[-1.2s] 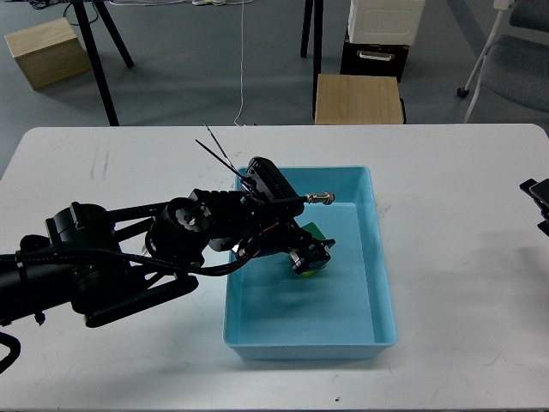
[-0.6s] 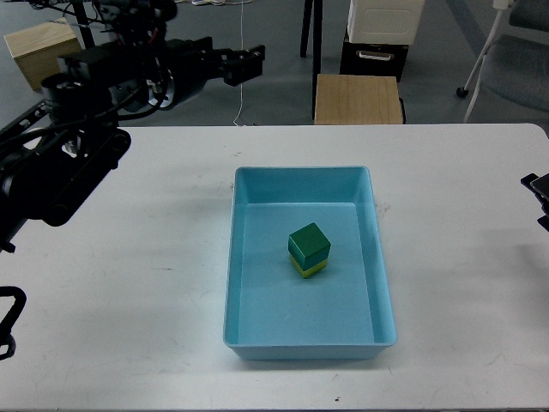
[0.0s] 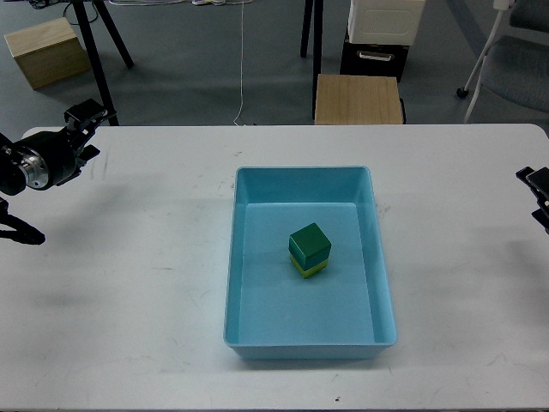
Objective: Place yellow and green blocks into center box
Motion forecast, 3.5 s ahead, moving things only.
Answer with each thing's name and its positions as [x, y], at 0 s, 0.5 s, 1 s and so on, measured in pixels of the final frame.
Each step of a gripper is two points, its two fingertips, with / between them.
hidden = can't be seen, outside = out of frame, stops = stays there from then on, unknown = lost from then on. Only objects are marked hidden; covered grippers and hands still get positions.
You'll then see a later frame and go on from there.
left gripper: [112, 112]/[98, 152] [107, 118]/[102, 162] [115, 101]/[119, 148] [79, 97]/[119, 133] [54, 103]/[108, 125] [47, 115]/[104, 132] [51, 135]/[107, 149] [55, 155]/[111, 166]
right gripper: [533, 214]/[517, 174] [527, 214]/[507, 178] [509, 194]/[492, 160] [474, 150]/[497, 121] [462, 122]/[517, 115] [461, 129]/[523, 127] [457, 155]/[518, 150] [453, 181]/[513, 174]

